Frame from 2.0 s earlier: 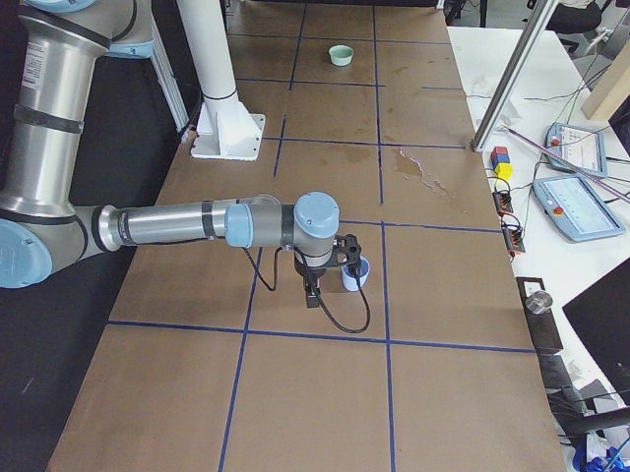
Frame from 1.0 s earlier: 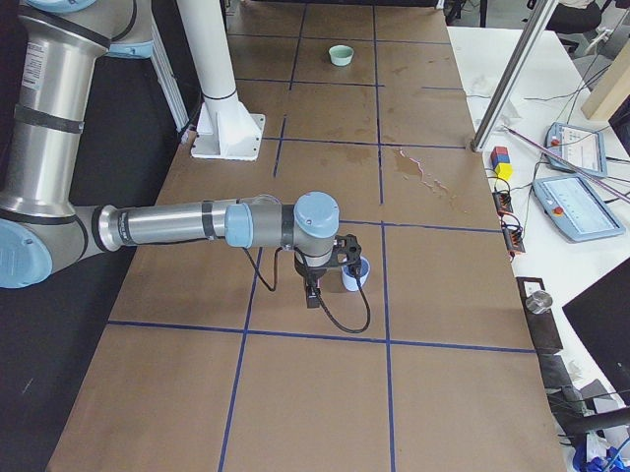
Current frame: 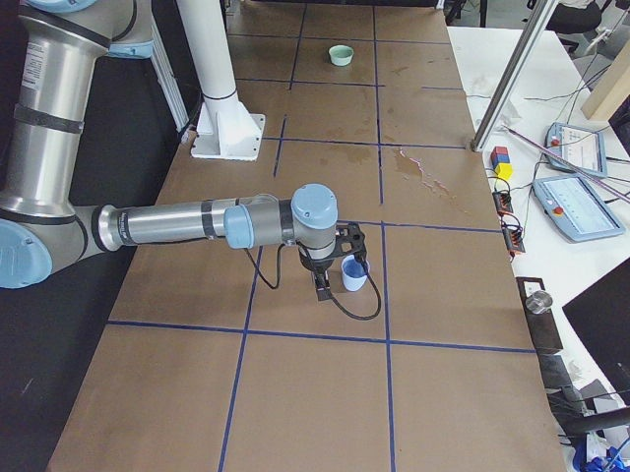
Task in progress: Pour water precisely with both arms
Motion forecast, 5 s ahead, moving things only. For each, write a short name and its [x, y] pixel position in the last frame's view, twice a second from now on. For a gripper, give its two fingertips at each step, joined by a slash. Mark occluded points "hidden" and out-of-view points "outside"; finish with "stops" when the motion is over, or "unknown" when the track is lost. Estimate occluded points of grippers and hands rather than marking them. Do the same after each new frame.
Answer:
light green bowl: [341, 55] [341, 55] [341, 55] [341, 55] [341, 55] [343, 56] [345, 62] [345, 78] [340, 106] [338, 121] [339, 128]
robot's left gripper: outside/[346, 6] [347, 18]/[346, 26] [346, 32]/[345, 41] [347, 40]/[346, 49] [347, 46]/[347, 52] [347, 50]/[347, 51] [350, 51]/[350, 52] [348, 71]/[348, 72] [339, 100]/[339, 100] [336, 119]/[336, 119] [337, 126]/[338, 126]

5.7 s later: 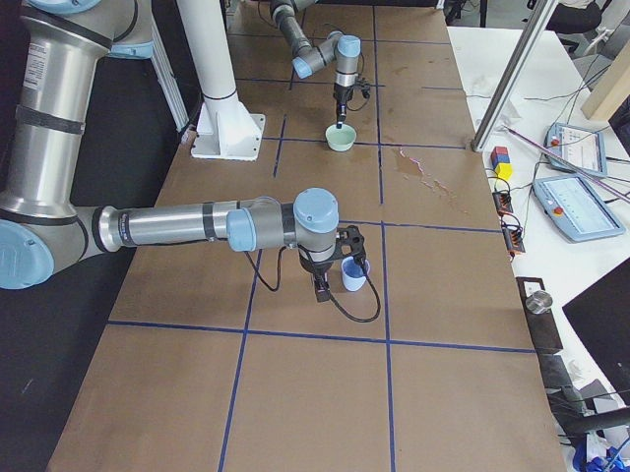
robot's left gripper: [340, 128]/[340, 129] [341, 127]/[341, 131] [343, 118]/[344, 127] [343, 111]/[345, 119] [343, 105]/[346, 113] stops
robot's right gripper: [313, 264]/[321, 296] [313, 263]/[321, 295] [316, 256]/[323, 286] [316, 238]/[322, 266] [312, 240]/[316, 267] [317, 254]/[320, 281] [328, 261]/[331, 288] [329, 261]/[332, 287] [325, 266]/[328, 289] [329, 259]/[332, 283] [330, 261]/[333, 286]

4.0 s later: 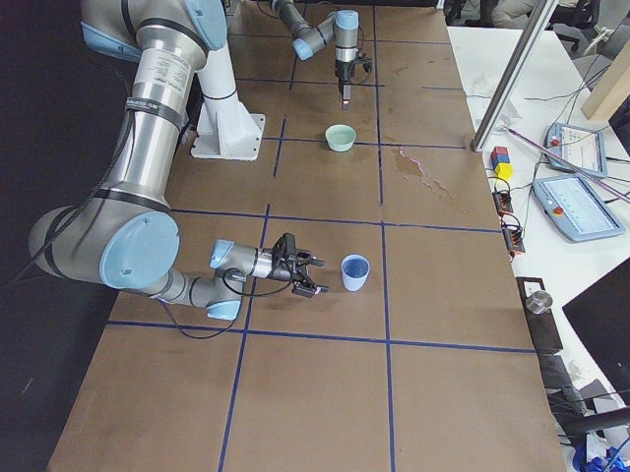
light blue cup: [355, 272] [355, 272] [355, 272] [355, 272] [355, 272] [355, 272] [356, 272] [356, 270] [359, 266] [365, 261] [370, 255]
robot's right gripper: [325, 265]/[329, 288] [329, 259]/[332, 283] [330, 261]/[333, 286] [336, 264]/[338, 289] [343, 266]/[345, 292] [346, 268]/[347, 294] [347, 266]/[349, 291] [354, 261]/[356, 285] [359, 263]/[362, 287] [365, 260]/[367, 284] [374, 250]/[378, 269]

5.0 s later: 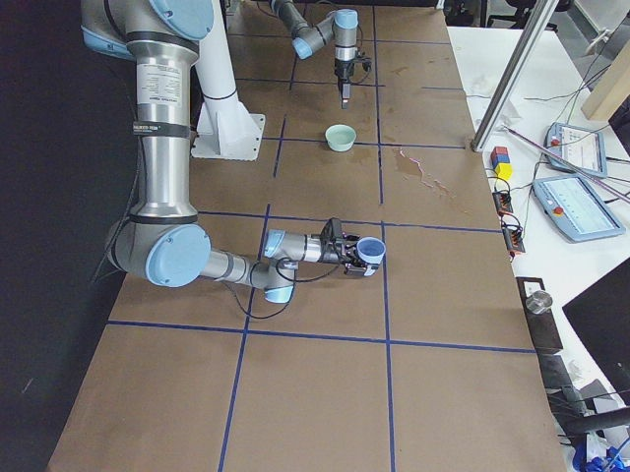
light blue cup: [370, 255] [374, 216] [370, 188] [362, 166] [354, 144] [349, 135] [346, 133] stops
robot's right gripper: [374, 248]/[378, 267] [378, 211]/[384, 228] [373, 170]/[380, 184] [364, 139]/[370, 149] [355, 133]/[361, 140] [352, 135]/[358, 136] [347, 135]/[353, 131] stops

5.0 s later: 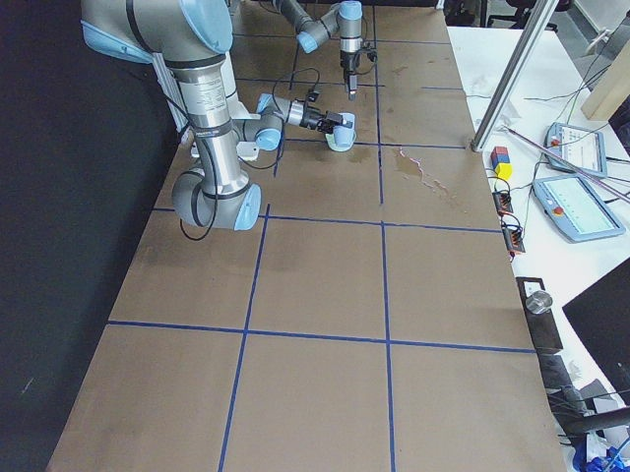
light blue cup: [344, 130] [344, 135] [344, 152] [343, 194] [343, 231] [343, 250] [343, 257] stops
robot's right gripper: [347, 133]/[352, 127] [349, 127]/[353, 132] [349, 144]/[352, 157] [349, 189]/[350, 206] [353, 225]/[352, 244] [352, 246]/[350, 267] [352, 250]/[351, 270] [354, 249]/[352, 270] [353, 247]/[351, 271] [353, 244]/[352, 268] [352, 238]/[351, 263]

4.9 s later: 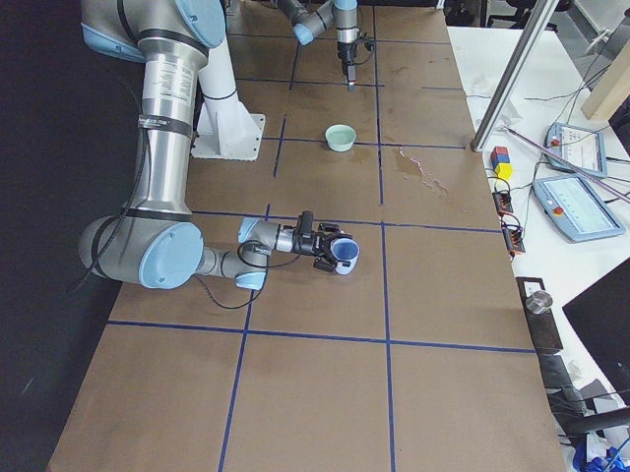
robot's left gripper: [350, 85]/[353, 92] [350, 85]/[353, 92] [350, 86]/[354, 93] [350, 86]/[354, 94] [347, 89]/[350, 96] [337, 97]/[340, 105] [336, 102]/[340, 110] [333, 106]/[337, 114] [331, 113]/[333, 122] [332, 117]/[335, 126] [336, 124]/[339, 132]
robot's right gripper: [353, 240]/[351, 264] [351, 235]/[350, 259] [354, 230]/[355, 254] [364, 227]/[367, 252] [378, 235]/[383, 262] [387, 245]/[395, 274] [374, 262]/[384, 293] [347, 269]/[355, 302] [342, 266]/[346, 299] [346, 277]/[350, 310] [346, 278]/[350, 312]

